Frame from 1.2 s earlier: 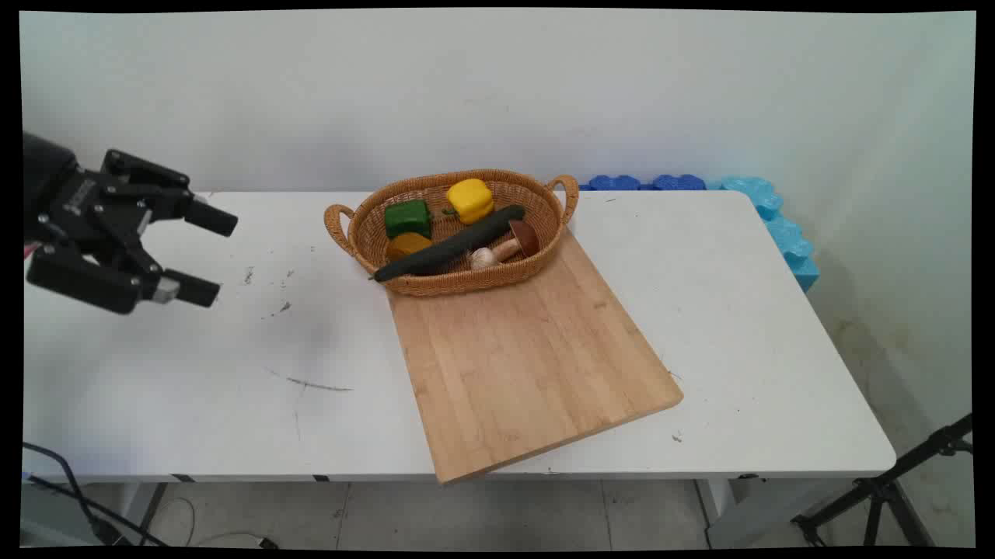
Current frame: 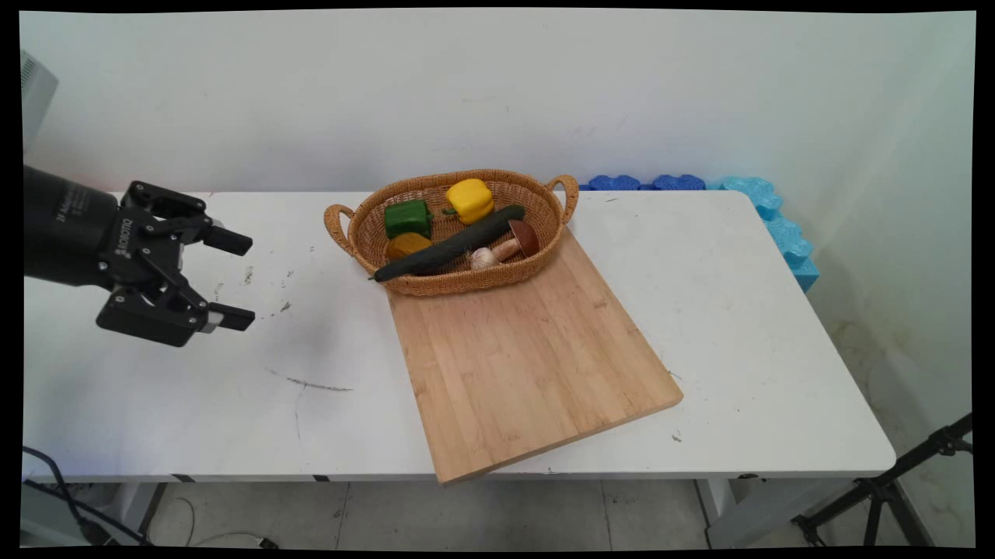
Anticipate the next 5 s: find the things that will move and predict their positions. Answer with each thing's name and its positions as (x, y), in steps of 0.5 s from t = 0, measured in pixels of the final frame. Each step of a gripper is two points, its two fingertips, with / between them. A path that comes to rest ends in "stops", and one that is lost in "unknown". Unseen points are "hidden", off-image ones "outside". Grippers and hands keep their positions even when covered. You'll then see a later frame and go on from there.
long dark green cucumber: (451, 245) (451, 245) (451, 245) (451, 245) (451, 245) (451, 245) (451, 245) (451, 245) (451, 245) (454, 241) (457, 218)
black two-finger gripper: (250, 247)/(252, 321) (264, 241)/(270, 312) (296, 223)/(305, 287) (341, 194)/(358, 246) (387, 169)/(414, 211) (410, 182)/(431, 216) (424, 203)/(438, 238) (435, 219)/(447, 252) (443, 229)/(455, 259) (445, 233)/(453, 254) (442, 215)/(447, 233)

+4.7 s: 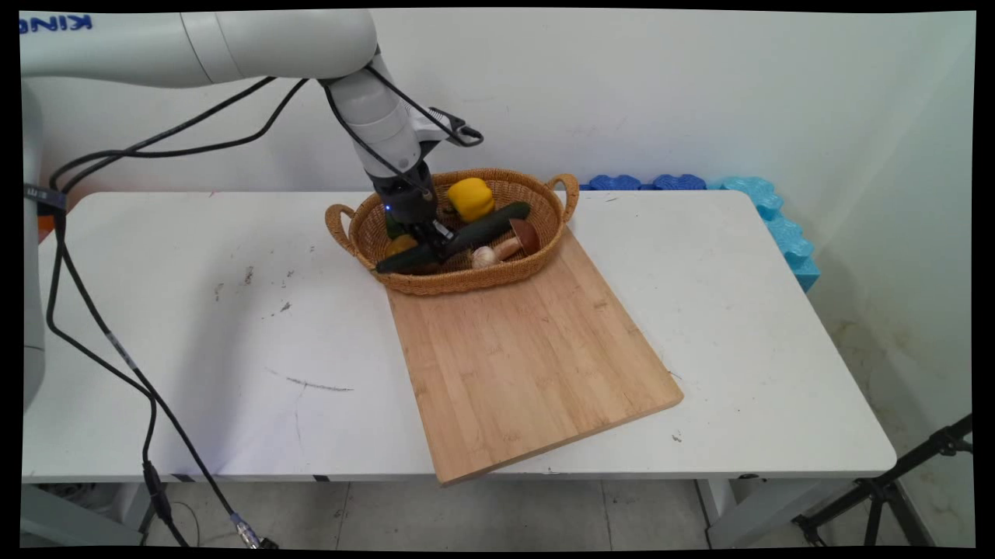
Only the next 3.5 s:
long dark green cucumber: (456, 239) (458, 207) (459, 174) (459, 187) (461, 263) (476, 316) (491, 335) (504, 343)
black two-finger gripper: (445, 233)/(451, 250) (441, 206)/(446, 224) (433, 175)/(439, 195) (420, 188)/(427, 212) (416, 268)/(423, 292) (429, 324)/(438, 348) (446, 345)/(456, 369) (463, 355)/(473, 380)

